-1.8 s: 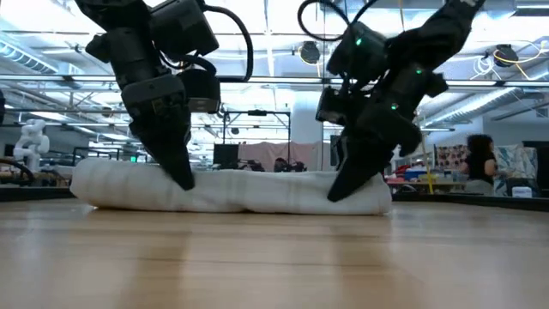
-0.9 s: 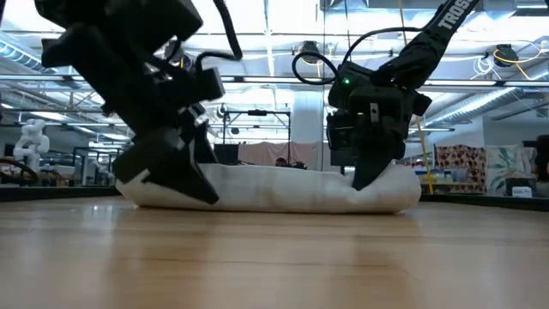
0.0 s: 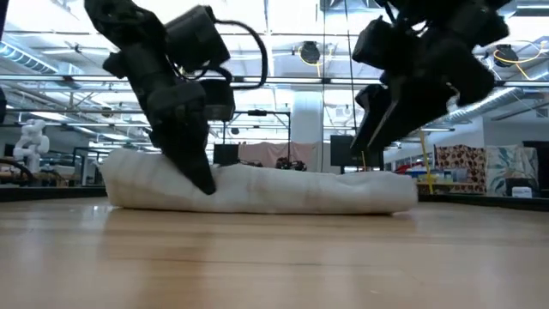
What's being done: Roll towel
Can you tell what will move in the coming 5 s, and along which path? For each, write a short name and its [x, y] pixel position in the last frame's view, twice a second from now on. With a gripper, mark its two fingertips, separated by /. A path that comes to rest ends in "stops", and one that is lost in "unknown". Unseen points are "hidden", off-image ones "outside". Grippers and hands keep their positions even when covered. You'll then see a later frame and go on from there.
white striped towel: [259, 186] [250, 186] [257, 186] [289, 187] [300, 191] [292, 190] [281, 189] [281, 191] [281, 190] [285, 191] [275, 190]
robot's left gripper: [211, 186]/[211, 185] [205, 190]/[206, 188] [205, 140]/[205, 127] [230, 131]/[225, 141] [225, 178]/[219, 191] [213, 195]/[212, 195] [194, 186]/[194, 185] [200, 186]/[198, 179] [219, 151]/[208, 131] [239, 167]/[228, 183] [239, 174]/[239, 175]
robot's right gripper: [366, 147]/[353, 149] [345, 204]/[337, 194] [355, 207]/[354, 209] [375, 202]/[377, 207] [386, 199]/[387, 204] [391, 165]/[383, 175] [378, 172]/[362, 167] [373, 203]/[371, 203] [370, 201]/[369, 204] [377, 210]/[377, 215] [379, 164]/[372, 173]

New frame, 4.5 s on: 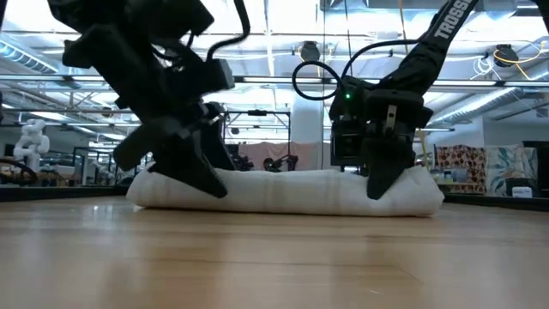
white striped towel: [285, 191] [275, 190] [265, 190] [255, 188] [254, 187] [273, 187] [292, 188] [299, 188] [288, 188] [275, 189] [275, 191]
robot's left gripper: [239, 167]/[228, 183] [239, 174]/[239, 175] [214, 188]/[214, 188] [215, 189]/[215, 186] [215, 151]/[214, 136] [227, 125]/[226, 132] [227, 170]/[218, 186] [222, 184]/[221, 184] [215, 172]/[214, 172] [204, 180]/[204, 178] [209, 167]/[208, 156]
robot's right gripper: [377, 210]/[377, 215] [379, 164]/[372, 173] [363, 167]/[346, 157] [341, 202]/[333, 192] [341, 207]/[339, 208] [346, 196]/[348, 200] [369, 199]/[370, 204] [367, 154]/[359, 166] [376, 175]/[360, 165] [356, 187]/[352, 183] [365, 201]/[365, 201]

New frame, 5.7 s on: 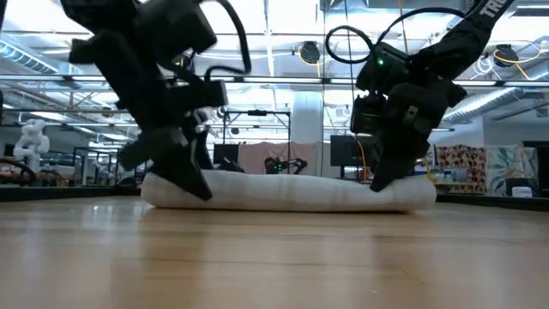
white striped towel: [288, 192] [287, 190] [280, 189] [279, 189] [288, 189] [289, 186] [293, 180] [280, 181] [267, 183] [258, 182] [252, 183]
robot's left gripper: [217, 174]/[211, 187] [212, 185]/[211, 185] [195, 187]/[193, 185] [191, 192]/[187, 180] [222, 132]/[213, 120] [224, 174]/[215, 182] [220, 169]/[220, 167] [211, 168]/[212, 164] [200, 175]/[201, 171] [200, 179]/[201, 169] [227, 124]/[227, 97]
robot's right gripper: [372, 191]/[372, 191] [392, 165]/[377, 173] [392, 213]/[369, 199] [390, 204]/[388, 205] [401, 211]/[399, 214] [409, 206]/[406, 212] [428, 161]/[410, 175] [398, 162]/[382, 157] [389, 134]/[373, 131] [335, 182]/[335, 182] [336, 208]/[336, 208]

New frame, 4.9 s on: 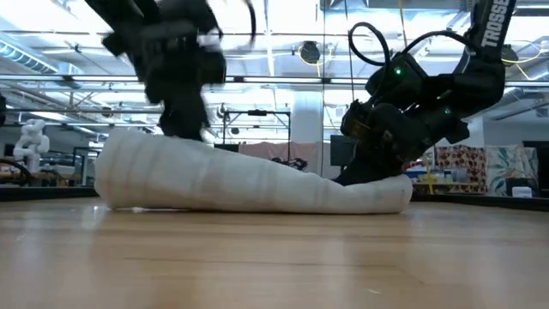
white striped towel: [252, 181] [252, 187] [255, 189] stops
robot's left gripper: [203, 150]/[204, 121] [245, 134]/[245, 132] [212, 190]/[212, 190] [177, 172]/[177, 172] [173, 116]/[173, 116] [209, 45]/[209, 45] [188, 93]/[188, 93] [176, 105]/[176, 105] [165, 91]/[165, 91] [152, 69]/[152, 69] [136, 53]/[136, 53]
robot's right gripper: [336, 208]/[336, 208] [338, 208]/[338, 208] [345, 216]/[345, 216] [345, 213]/[345, 213] [342, 160]/[342, 160] [367, 76]/[367, 76] [408, 95]/[408, 95] [416, 127]/[416, 127] [426, 117]/[426, 117] [441, 84]/[441, 84] [442, 73]/[442, 73]

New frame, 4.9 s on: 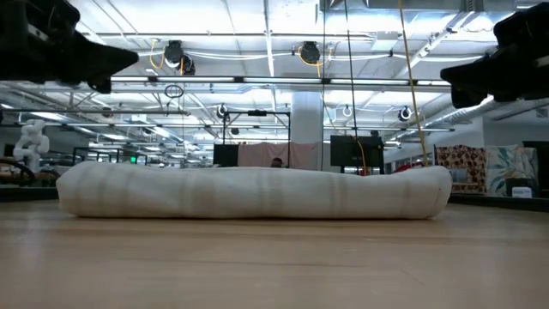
robot's left gripper: [139, 49]/[139, 49] [140, 66]/[140, 66] stops

